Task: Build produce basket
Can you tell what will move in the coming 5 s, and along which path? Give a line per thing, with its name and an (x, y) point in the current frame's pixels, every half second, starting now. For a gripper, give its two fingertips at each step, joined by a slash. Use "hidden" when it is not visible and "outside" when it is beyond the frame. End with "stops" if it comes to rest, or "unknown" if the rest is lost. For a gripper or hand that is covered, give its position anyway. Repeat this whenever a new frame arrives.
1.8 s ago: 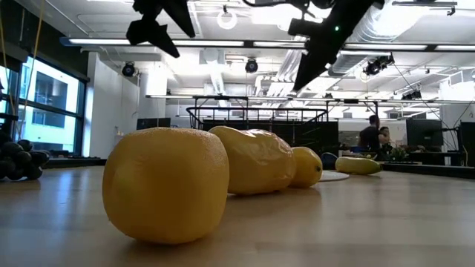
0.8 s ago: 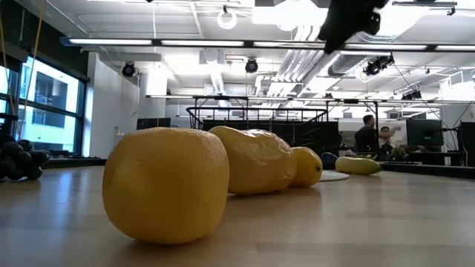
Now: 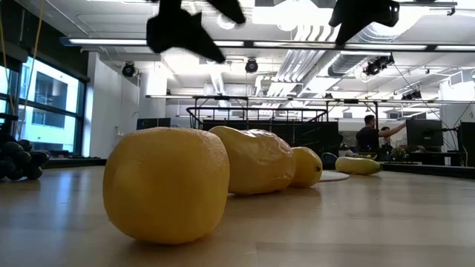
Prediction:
wrinkled yellow mango: (247, 160) (247, 160) (248, 160) (250, 151) (245, 103) (246, 47) (232, 72) (228, 85) (225, 98) (222, 109) (221, 109)
robot's left gripper: (227, 67)/(245, 38) (234, 117)/(258, 97) (237, 160)/(264, 151) (236, 185)/(256, 181) (242, 116)/(258, 100) (240, 65)/(253, 56) (224, 83)/(236, 79) (217, 87)/(231, 83) (215, 116)/(229, 110) (213, 117)/(227, 111) (211, 117)/(225, 112)
robot's right gripper: (332, 28)/(338, 42) (334, 28)/(339, 42) (335, 29)/(340, 43) (335, 29)/(340, 44) (329, 31)/(336, 44) (304, 46)/(316, 52) (302, 46)/(313, 48) (312, 57)/(322, 56) (320, 63)/(329, 62) stops

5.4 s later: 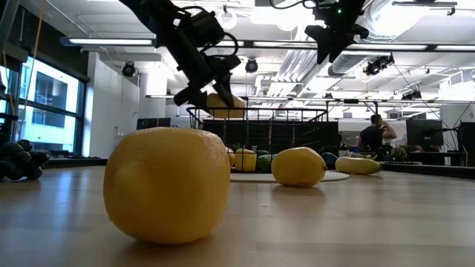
wrinkled yellow mango: (226, 107) (226, 107) (261, 144) (258, 149) (255, 154) stops
yellow lemon: (299, 167) (299, 167) (299, 167) (299, 167) (299, 167) (299, 167) (299, 167) (300, 167) (297, 155) (272, 96) (264, 59)
robot's left gripper: (218, 115)/(231, 108) (219, 116)/(232, 107) (213, 119)/(231, 109) (221, 116)/(236, 101) (213, 91)/(224, 69) (176, 52)/(184, 28) (163, 37)/(167, 10) (158, 48)/(165, 26) (159, 48)/(164, 27) (160, 47)/(165, 27) (167, 44)/(172, 23)
robot's right gripper: (319, 64)/(328, 63) (320, 65)/(330, 64) (320, 67)/(331, 67) (310, 60)/(320, 66) (309, 49)/(320, 62) (297, 52)/(311, 75) (289, 84)/(302, 109) (283, 140)/(300, 151) (296, 169)/(307, 173) (264, 89)/(272, 98) (260, 56)/(265, 63)

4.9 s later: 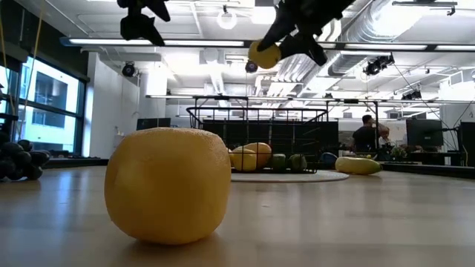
wrinkled yellow mango: (255, 155) (255, 155) (255, 155) (249, 156) (244, 156) stops
yellow lemon: (264, 54) (264, 77) (264, 104) (265, 139) (264, 156) stops
robot's left gripper: (164, 45)/(169, 25) (164, 45)/(171, 23) (151, 56)/(166, 39) (150, 63)/(165, 49) (130, 92)/(147, 87) (126, 122)/(137, 122) (135, 142)/(140, 146) (132, 157)/(135, 162) (135, 159)/(138, 162) (131, 162)/(133, 164) (147, 125)/(151, 123)
robot's right gripper: (260, 53)/(265, 60) (264, 73)/(267, 77) (261, 106)/(264, 110) (260, 113)/(265, 119) (262, 106)/(269, 114) (267, 87)/(274, 96) (271, 82)/(279, 90) stops

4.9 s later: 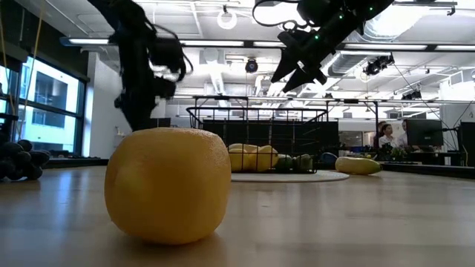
small red-orange fruit: hidden (181, 81) (211, 79) (212, 139) hidden hidden hidden hidden hidden hidden hidden
robot's left gripper: (140, 136)/(143, 136) (183, 78)/(187, 74) (212, 73)/(217, 66) (211, 97)/(218, 89) (189, 83)/(195, 73) (155, 47)/(159, 24) (112, 40)/(118, 14) (99, 44)/(104, 20) (100, 46)/(107, 23) stops
robot's right gripper: (272, 83)/(282, 91) (273, 84)/(283, 92) (272, 83)/(283, 91) (272, 83)/(282, 91) (265, 75)/(275, 85) (258, 58)/(266, 72) outside/(253, 17) outside outside (251, 24)/(193, 20) (243, 94)/(170, 67)

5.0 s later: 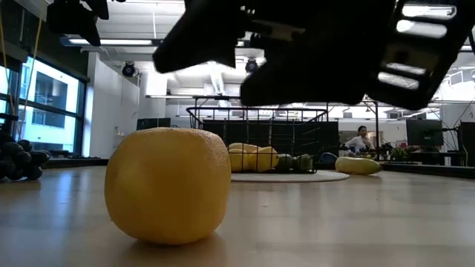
orange-yellow lemon: (167, 185) (160, 185) (142, 162) (144, 124) (176, 110) (209, 96) (228, 100) (224, 129) (219, 144) stops
robot's left gripper: (101, 48)/(109, 26) (101, 48)/(109, 26) (101, 47)/(109, 26) (104, 48)/(111, 28) (106, 65)/(115, 62) (109, 67)/(119, 70) (116, 71)/(127, 73) (108, 86)/(128, 84) (107, 120)/(130, 118) (115, 140)/(139, 138) (117, 156)/(140, 154)
robot's right gripper: (243, 94)/(170, 67) (233, 156)/(159, 117) (215, 218)/(154, 185) (176, 167)/(160, 160) (173, 106)/(176, 104) (220, 84)/(225, 82) (231, 103)/(236, 104) (230, 126)/(234, 129) (240, 129)/(244, 132) (249, 128)/(255, 131) (242, 114)/(248, 117)

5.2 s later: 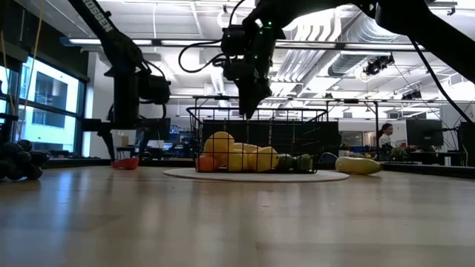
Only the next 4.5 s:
red chili pepper: (125, 163) (122, 163) (121, 158) (128, 134) (139, 93) (144, 58) (149, 23) (169, 11) (210, 31) (251, 52)
robot's left gripper: (114, 161)/(137, 160) (116, 167)/(125, 167) (112, 165)/(118, 165) (122, 141)/(126, 140) (137, 93)/(139, 90) (150, 39)/(151, 35) (163, 2)/outside (169, 10)/outside (180, 26)/(180, 9) (178, 35)/(181, 22)
robot's right gripper: (242, 114)/(248, 117) (244, 115)/(249, 118) (243, 104)/(251, 109) (236, 80)/(247, 88) (205, 51)/(218, 65) (165, 4)/(180, 22) outside/(170, 1) outside (185, 17)/(185, 17) (248, 48)/(249, 48)

